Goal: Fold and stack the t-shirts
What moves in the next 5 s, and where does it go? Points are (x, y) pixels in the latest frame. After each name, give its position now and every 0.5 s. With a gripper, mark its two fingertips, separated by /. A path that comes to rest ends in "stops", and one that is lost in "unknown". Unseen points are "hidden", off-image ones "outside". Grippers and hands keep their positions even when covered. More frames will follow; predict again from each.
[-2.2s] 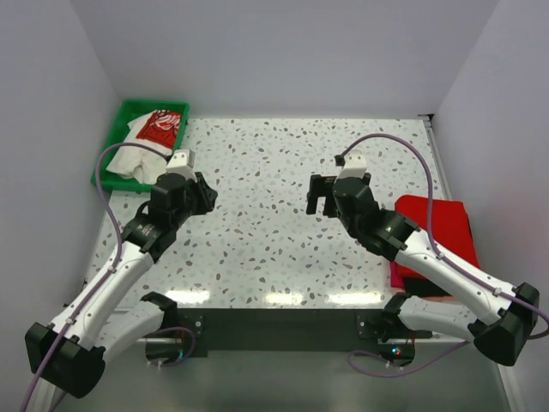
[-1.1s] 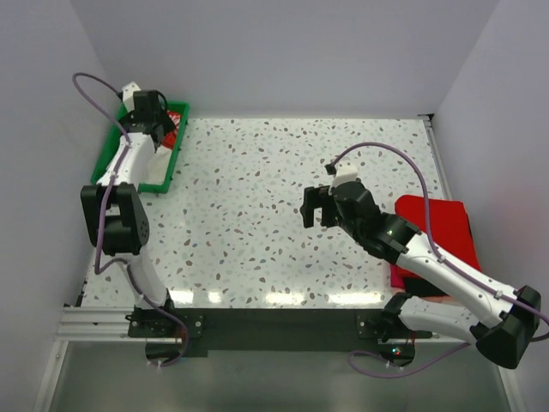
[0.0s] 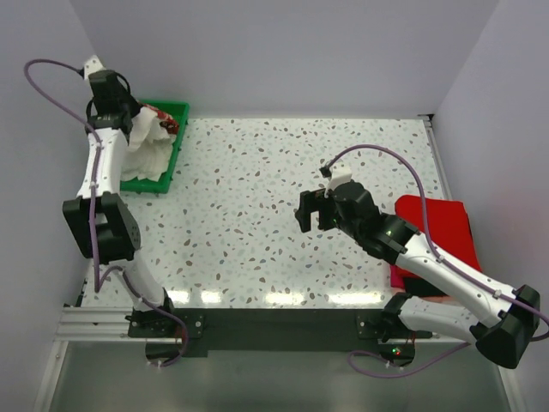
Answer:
white t-shirt with red print: (147, 144) (151, 124) (178, 136) (218, 166) (243, 185) (243, 185) (243, 185) (244, 185) (255, 179) (271, 171) (280, 166)
robot's left gripper: (132, 103)/(132, 103) (122, 45)/(122, 45) (175, 66)/(175, 66) (236, 150)/(246, 145) (221, 174)/(232, 170) (240, 197)/(250, 194) (246, 199)/(248, 198) (240, 192)/(240, 192) (193, 145)/(193, 145) (147, 87)/(147, 87) (122, 79)/(122, 79)
robot's right gripper: (296, 214)/(324, 205) (296, 213)/(325, 204) (299, 210)/(327, 201) (270, 202)/(298, 195) (255, 182)/(272, 181) (255, 176)/(269, 180) (251, 179)/(263, 184) (256, 182)/(256, 182) (312, 143)/(312, 143) (352, 123)/(352, 123) (390, 90)/(390, 90)

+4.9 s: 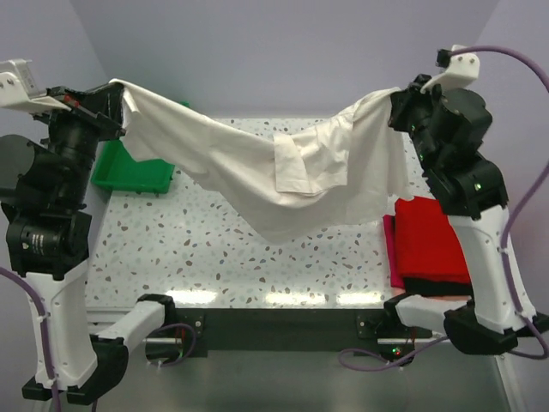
white t-shirt with red print: (279, 163) (287, 182) (294, 180) (294, 180) (294, 180) (295, 181) (269, 189) (268, 207) (275, 207) (265, 152) (255, 97)
robot's left gripper: (119, 79)/(119, 79) (190, 161)/(190, 161) (192, 177)/(192, 177) (194, 180)/(194, 180) (195, 184)/(195, 184) (193, 189)/(193, 189) (173, 165)/(173, 165) (103, 125)/(103, 125) (137, 90)/(137, 90) (166, 7)/(166, 7) (132, 12)/(132, 12)
robot's right gripper: (394, 92)/(394, 92) (303, 114)/(321, 113) (339, 200)/(357, 205) (343, 230)/(359, 236) (341, 238)/(354, 243) (346, 239)/(346, 239) (373, 175)/(373, 175) (432, 151)/(432, 151) (402, 128)/(402, 128) (351, 54)/(351, 54) (381, 55)/(381, 55)

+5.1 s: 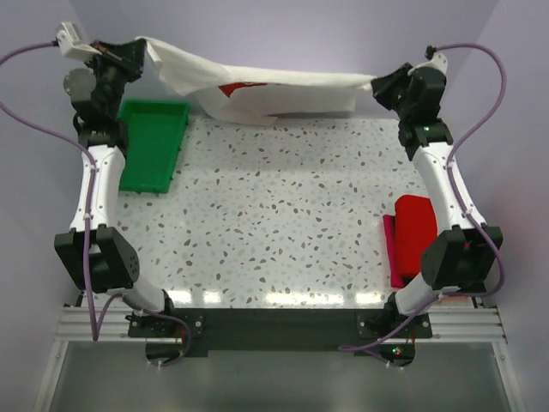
white t-shirt with red print: (253, 88) (262, 139) (270, 173) (273, 177) (273, 178) (273, 178) (273, 178) (273, 178) (272, 182) stops
robot's left gripper: (141, 39)/(141, 39) (177, 172)/(177, 172) (177, 223)/(177, 223) (171, 235)/(178, 223) (165, 208)/(176, 196) (148, 196)/(165, 185) (145, 197)/(163, 186) (155, 208)/(171, 197) (171, 230)/(183, 218) (177, 245)/(186, 233) (187, 236)/(190, 232)
robot's right gripper: (374, 82)/(374, 82) (357, 192)/(357, 192) (364, 228)/(364, 228) (353, 226)/(365, 231) (252, 244)/(260, 240) (215, 252)/(222, 245) (208, 250)/(213, 245) (228, 251)/(228, 251) (236, 259)/(236, 259) (247, 262)/(258, 252) (306, 227)/(324, 225)

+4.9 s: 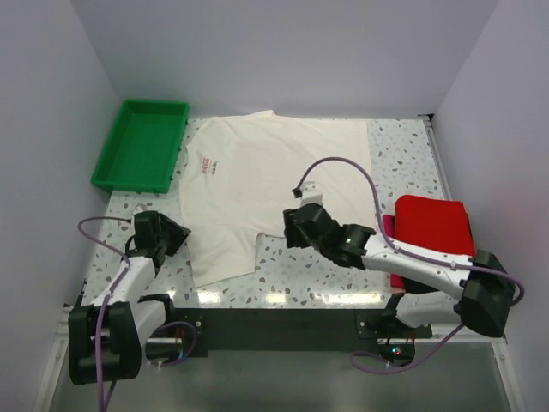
white t-shirt with red print: (271, 185) (271, 185) (263, 193) stops
robot's left gripper: (181, 240)/(188, 231) (183, 235)/(183, 235) (169, 247)/(176, 238) (176, 255)/(187, 239) (180, 269)/(189, 257) (186, 262)/(186, 262) (186, 250)/(186, 250) (179, 264)/(192, 250) (182, 266)/(186, 261) (184, 255)/(184, 255) (182, 250)/(182, 250)
robot's right gripper: (285, 232)/(301, 228) (331, 231)/(350, 233) (347, 241)/(365, 247) (349, 250)/(364, 258) (347, 247)/(361, 255) (352, 245)/(365, 254) (357, 249)/(362, 253) (359, 251)/(360, 252) (358, 252)/(359, 253) (359, 250)/(360, 251) (362, 248)/(363, 249)

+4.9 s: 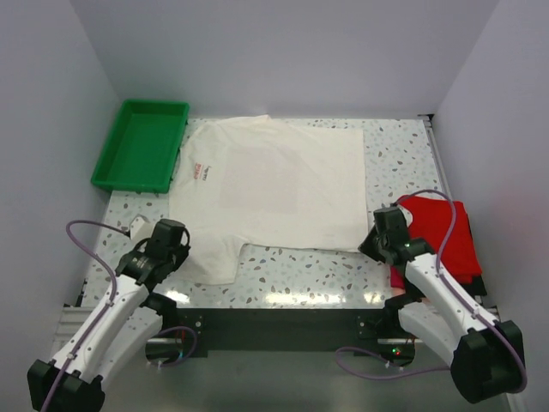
white t-shirt with red print: (264, 193) (266, 197) (270, 192) (271, 181) stops
robot's left gripper: (183, 250)/(183, 250) (177, 246)/(177, 246) (185, 216)/(185, 216) (193, 179)/(193, 179) (192, 168)/(192, 168) (188, 163)/(188, 163) (189, 166)/(191, 164) (178, 183)/(188, 173) (173, 209)/(178, 203) (168, 216)/(175, 207) (171, 211)/(171, 211)
robot's right gripper: (360, 248)/(362, 248) (366, 249)/(367, 249) (361, 235)/(362, 236) (358, 207)/(359, 208) (361, 199)/(362, 200) (364, 198)/(365, 199) (361, 193)/(363, 194) (351, 182)/(365, 194) (339, 210)/(353, 220) (352, 216)/(366, 227) (360, 222)/(361, 222)

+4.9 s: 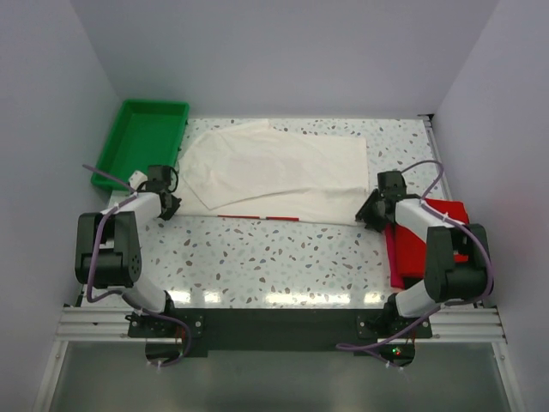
white t-shirt with red print: (271, 175) (271, 189) (271, 206) (271, 214) stops
robot's left gripper: (171, 211)/(172, 210) (164, 216)/(164, 216) (154, 238)/(158, 231) (155, 215)/(172, 199) (137, 194)/(163, 183) (128, 204)/(155, 190) (127, 205)/(154, 191) (128, 205)/(156, 191) stops
robot's right gripper: (357, 219)/(365, 226) (365, 218)/(365, 218) (372, 239)/(377, 243) (337, 233)/(358, 237) (233, 238)/(246, 229) (202, 251)/(210, 243) (203, 252)/(208, 247) (207, 243)/(207, 243) (228, 207)/(228, 207) (234, 194)/(234, 194) (244, 194)/(244, 194)

